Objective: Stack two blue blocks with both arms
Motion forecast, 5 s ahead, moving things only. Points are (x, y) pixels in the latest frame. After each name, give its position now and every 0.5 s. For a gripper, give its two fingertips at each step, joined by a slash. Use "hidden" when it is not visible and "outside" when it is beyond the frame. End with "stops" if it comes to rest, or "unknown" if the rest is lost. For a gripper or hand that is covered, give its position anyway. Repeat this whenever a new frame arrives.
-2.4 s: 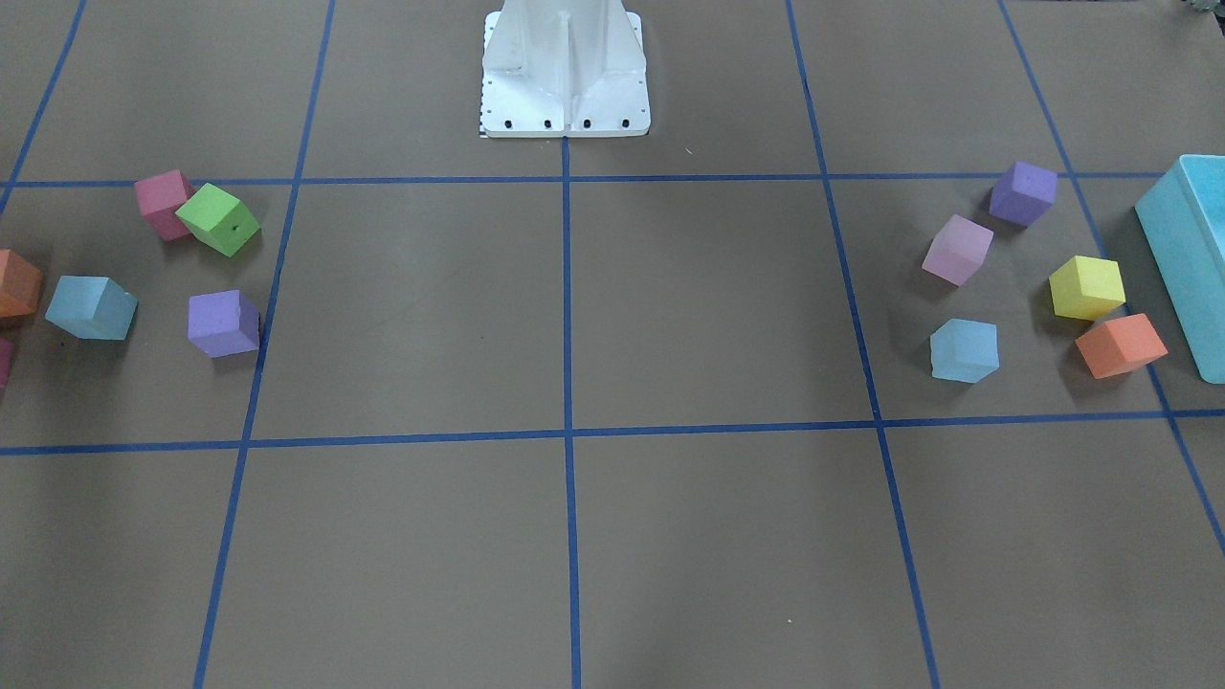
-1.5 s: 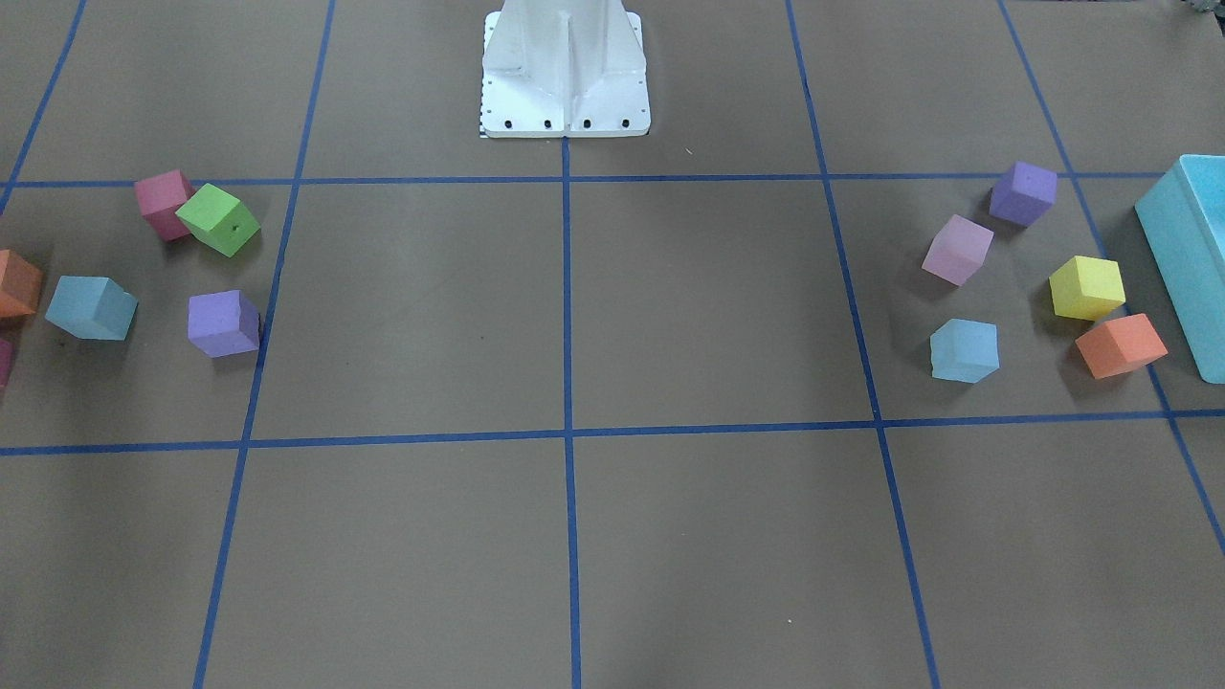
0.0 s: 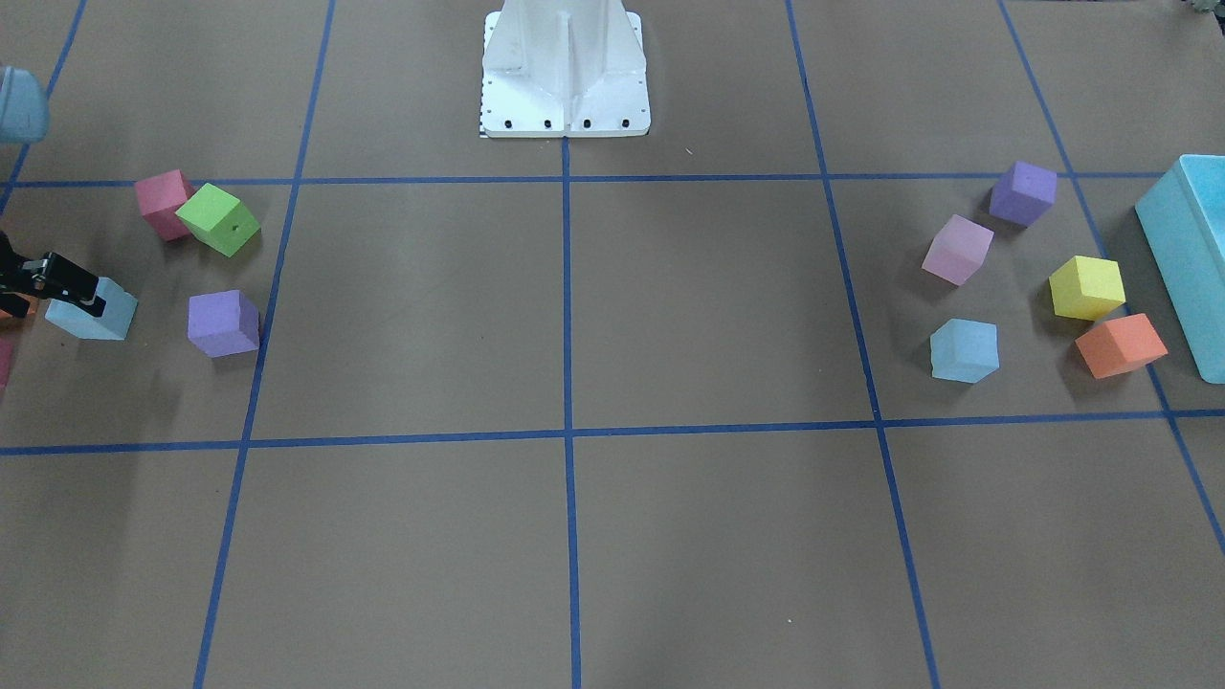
light blue block: (92, 308) (92, 308) (92, 308) (91, 308) (90, 308) (89, 308) (88, 308) (94, 309) (103, 309) (114, 310) (202, 305)
robot's left gripper: outside outside outside outside outside outside outside outside outside outside/(1193, 354) (1113, 385)/(1044, 378)
robot's right gripper: (99, 310)/(29, 311) (119, 303)/(51, 303) (114, 298)/(45, 298) (112, 293)/(41, 294) (116, 294)/(45, 296) (118, 303)/(48, 306) (121, 305)/(55, 310) (118, 309)/(75, 312) (137, 307)/(94, 311) (152, 306)/(104, 307) (243, 300)/(188, 300)

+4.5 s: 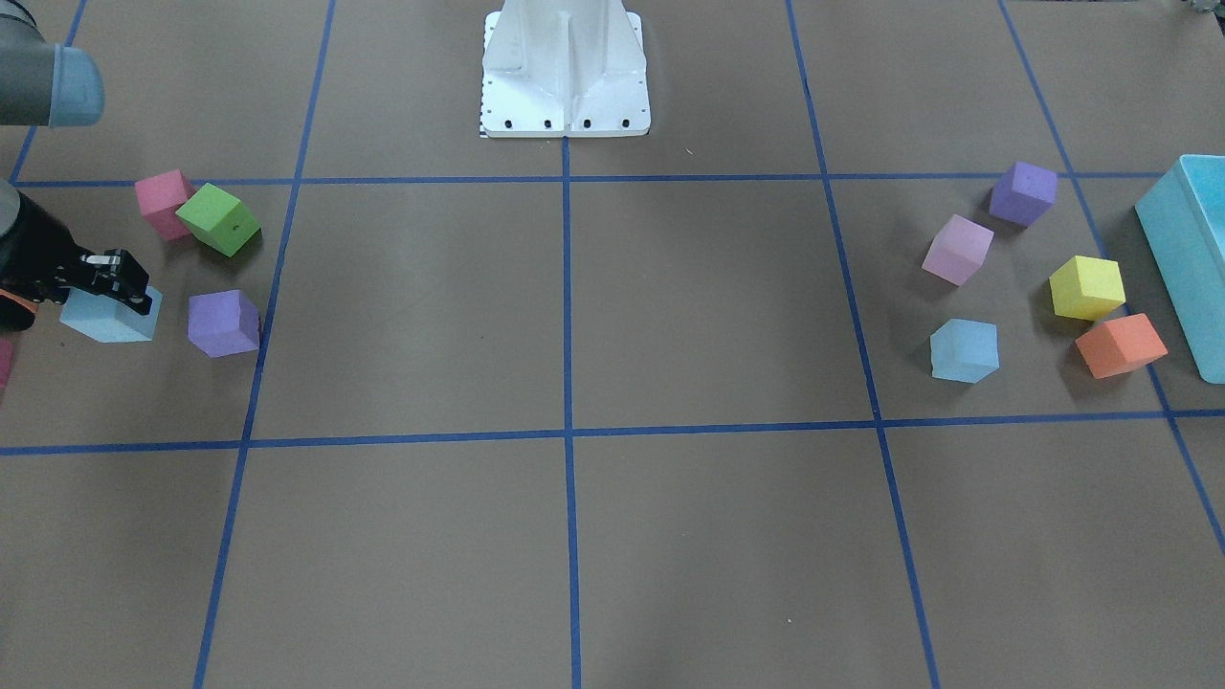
light blue block: (111, 310) (199, 305) (306, 282) (402, 262) (459, 258) (499, 269) (538, 279) (555, 292) (562, 301) stops
robot's left gripper: outside/(1199, 352) (1117, 385)/(1048, 377) (1044, 393)/(975, 387) (1027, 394)/(958, 387) (1034, 385)/(966, 377) (1016, 381)/(948, 371) (1009, 373)/(943, 362) (1013, 365)/(946, 353) stops
robot's right gripper: (150, 306)/(102, 307) (240, 301)/(185, 301) (338, 282)/(286, 280) (441, 262)/(393, 259) (482, 255)/(437, 252) (515, 269)/(473, 266) (560, 281)/(519, 278) (578, 303)/(537, 301) (584, 304)/(544, 303) (586, 302)/(545, 302) (597, 299)/(537, 298)

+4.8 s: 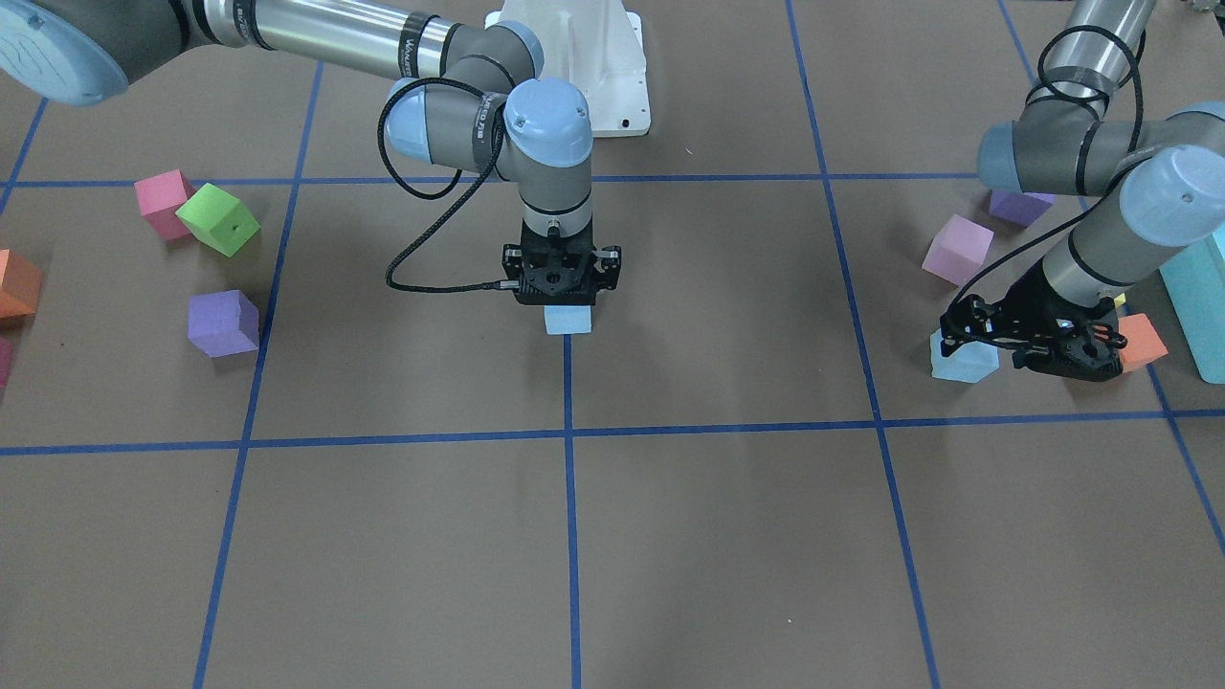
light blue block: (965, 350) (965, 350) (965, 350) (965, 350) (965, 350) (965, 350) (965, 350) (965, 350) (966, 350) (950, 343) (921, 330)
robot's left gripper: (1012, 362)/(945, 351) (1019, 356)/(952, 346) (1022, 355)/(956, 346) (1015, 355)/(949, 346) (1004, 352)/(940, 343) (1003, 353)/(939, 344) (1003, 354)/(939, 346) (998, 355)/(940, 347) (989, 355)/(942, 349) (977, 358)/(933, 351) (950, 343)/(905, 336)
robot's right gripper: (589, 302)/(543, 301) (601, 298)/(536, 297) (569, 309)/(498, 311) (439, 333)/(359, 339) (221, 372)/(128, 387) (60, 398)/outside outside outside outside outside outside

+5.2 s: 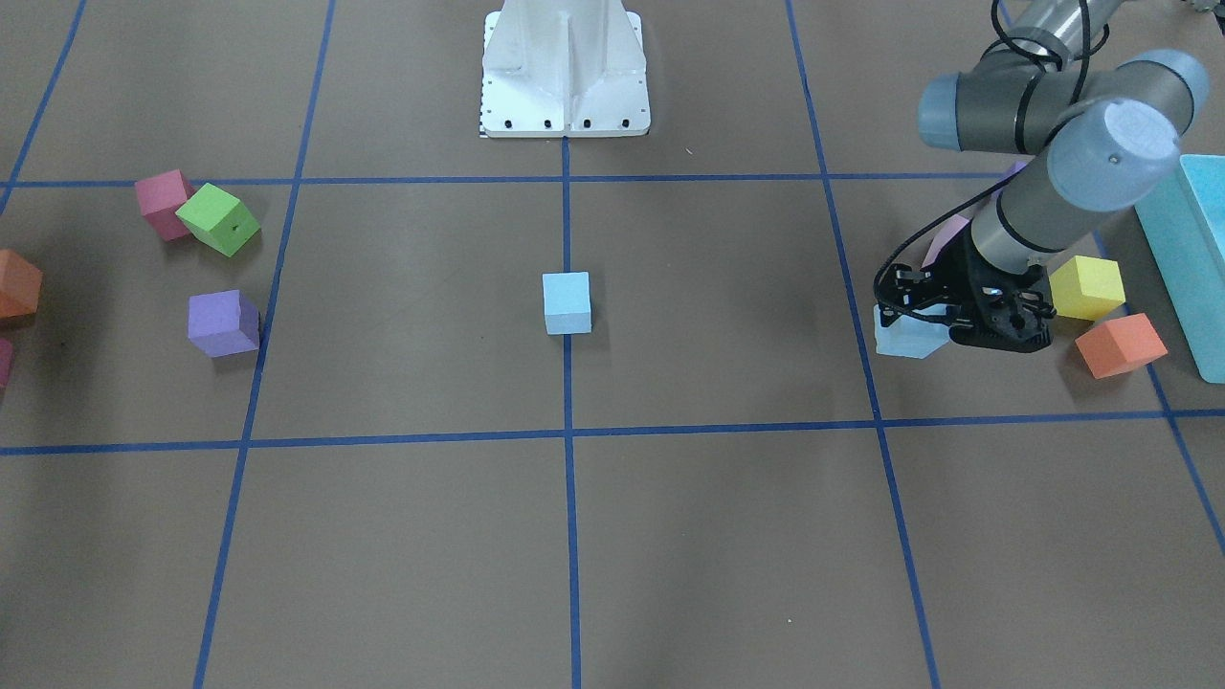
light blue block: (911, 325) (800, 299) (694, 276) (631, 278) (608, 280) (584, 282) (573, 283) stops
robot's left gripper: (932, 329)/(885, 322) (816, 292)/(767, 290) (721, 272)/(672, 272) (659, 274)/(610, 276) (619, 288)/(572, 291) (605, 288)/(559, 289) (599, 283)/(554, 283) (598, 283)/(552, 283) stops

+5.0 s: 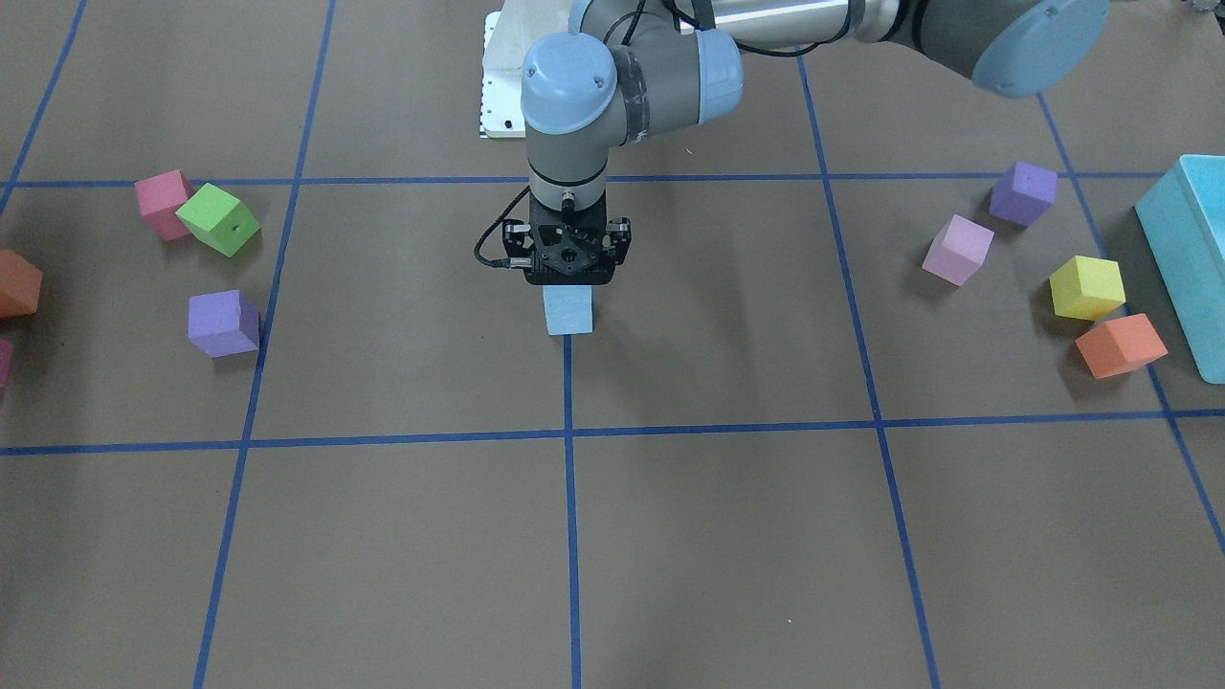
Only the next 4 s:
robot's left gripper: (594, 279)/(544, 279) (596, 273)/(529, 273) (632, 266)/(554, 260) (922, 290)/(831, 276) (1223, 306)/(1125, 285) outside outside outside outside

